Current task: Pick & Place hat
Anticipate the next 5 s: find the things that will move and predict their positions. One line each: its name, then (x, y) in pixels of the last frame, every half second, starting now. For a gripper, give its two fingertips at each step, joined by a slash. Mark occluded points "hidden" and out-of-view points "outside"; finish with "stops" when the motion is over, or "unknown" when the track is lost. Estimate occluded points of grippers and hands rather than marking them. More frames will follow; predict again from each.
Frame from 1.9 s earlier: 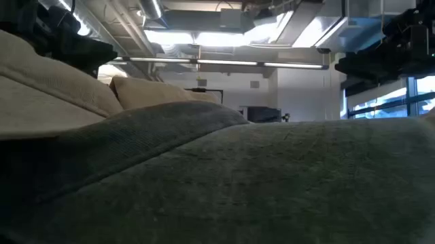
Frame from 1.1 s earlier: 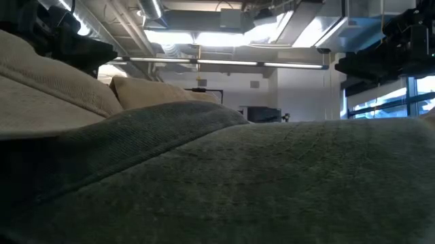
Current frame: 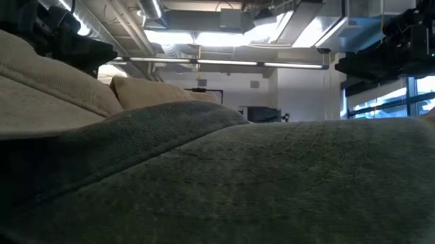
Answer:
robot's left gripper: (116, 54)/(112, 49) (116, 54)/(112, 49) (116, 54)/(112, 49) (116, 54)/(112, 49) (116, 54)/(112, 49) (116, 54)/(112, 49) (117, 54)/(112, 49) (117, 54)/(112, 49) (117, 53)/(112, 48) (117, 53)/(112, 48) (119, 42)/(115, 35)
robot's right gripper: (338, 63)/(335, 67) (338, 63)/(335, 67) (338, 63)/(335, 67) (338, 63)/(335, 67) (338, 63)/(335, 67) (339, 61)/(335, 67) (336, 49)/(333, 56) (311, 70)/(310, 75) (306, 70)/(303, 75) (306, 70)/(302, 77) (304, 72)/(301, 76)

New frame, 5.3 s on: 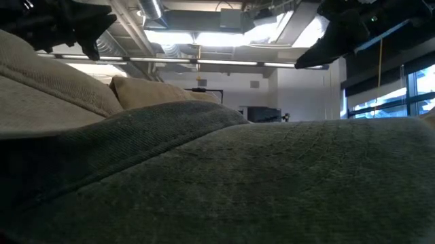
robot's left gripper: (116, 16)/(112, 9) (116, 17)/(112, 11) (116, 18)/(112, 13) (118, 20)/(111, 11) (120, 23)/(110, 8) (131, 64)/(129, 52) (53, 98)/(59, 94) outside outside outside (30, 155)/(30, 155)

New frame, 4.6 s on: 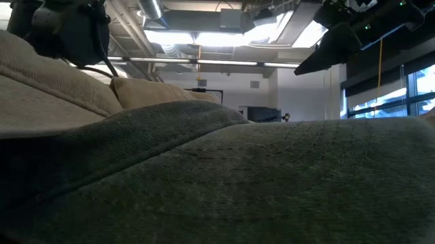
dark green baseball cap: hidden hidden (145, 85) (154, 83) (168, 81) (190, 79) (213, 80) (205, 89) hidden hidden hidden
robot's left gripper: outside/(2, 167) (40, 145)/(40, 145) (114, 80)/(114, 81) (161, 27)/(161, 27) (151, 44)/(151, 44) (204, 44)/(204, 44) (210, 51)/(210, 51) (196, 69)/(196, 69) (211, 100)/(211, 100) (215, 101)/(214, 102) (216, 100)/(213, 103)
robot's right gripper: (296, 71)/(295, 74) (296, 71)/(295, 73) (295, 70)/(294, 73) (295, 71)/(295, 73) (294, 68)/(294, 71) (292, 65)/(293, 70) stops

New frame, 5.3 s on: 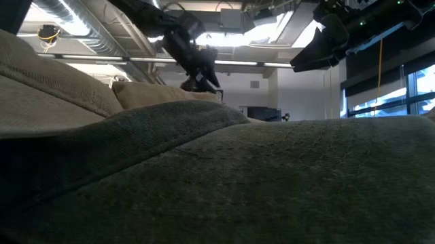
dark green baseball cap: hidden hidden hidden hidden hidden hidden hidden (330, 132) (284, 109) (270, 103) (266, 98)
robot's left gripper: (219, 86)/(216, 92) (212, 63)/(213, 62) (220, 64)/(222, 60) (219, 61)/(221, 57) (217, 66)/(218, 62) (214, 73)/(215, 69) (214, 72)/(216, 68) (218, 66)/(221, 61) (230, 45)/(232, 39) (257, 50)/(260, 46) (251, 50)/(256, 48)
robot's right gripper: (290, 65)/(294, 70) (291, 66)/(294, 70) (302, 72)/(298, 78) (351, 110)/(341, 113) (374, 149)/(362, 148) (386, 172)/(376, 169) (367, 159)/(367, 159) (339, 116)/(339, 116) (288, 82)/(288, 82) (277, 79)/(277, 79) (268, 58)/(268, 58)

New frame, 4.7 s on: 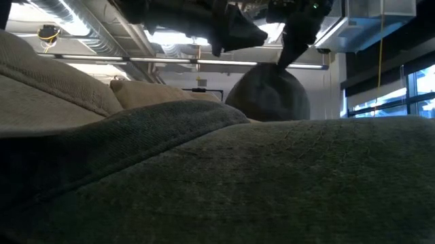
dark green baseball cap: (267, 101) (264, 95) (264, 94) (265, 95) (264, 93) (252, 78) (215, 61) (193, 72) hidden hidden hidden
robot's left gripper: (263, 42)/(266, 37) (251, 50)/(257, 47) (253, 49)/(258, 46) (253, 55)/(258, 54) (254, 55)/(255, 55) (245, 46)/(245, 46) (205, 14)/(205, 14) (185, 37)/(185, 37) (191, 80)/(191, 80) (198, 86)/(197, 86) (199, 86)/(198, 87)
robot's right gripper: (277, 73)/(277, 73) (266, 55)/(265, 55) (260, 53)/(260, 54) (259, 56)/(259, 56) (258, 54)/(258, 55) (267, 47)/(265, 52) (291, 14)/(289, 24) (283, 31)/(281, 39) (278, 41)/(277, 48) stops

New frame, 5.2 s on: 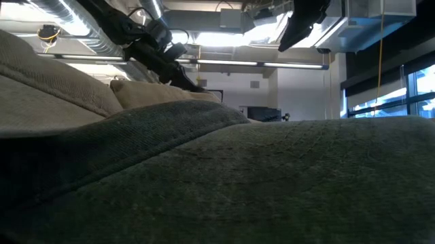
tan baseball cap: hidden hidden hidden hidden hidden hidden (296, 94) (294, 77) (289, 88) (289, 109) (284, 118)
robot's left gripper: (197, 88)/(197, 89) (196, 74)/(197, 75) (200, 53)/(199, 49) (204, 53)/(205, 48) (203, 55)/(203, 51) (201, 58)/(202, 53) (201, 58)/(201, 53) (201, 57)/(201, 52) (197, 62)/(197, 57) stops
robot's right gripper: (282, 44)/(281, 51) (286, 47)/(284, 53) (310, 63)/(299, 77) (347, 105)/(329, 121) (361, 142)/(338, 154) (359, 156)/(352, 159) (330, 79)/(329, 81) (289, 29)/(290, 30) (277, 56)/(278, 56) (274, 90)/(276, 89) (268, 102)/(270, 102)

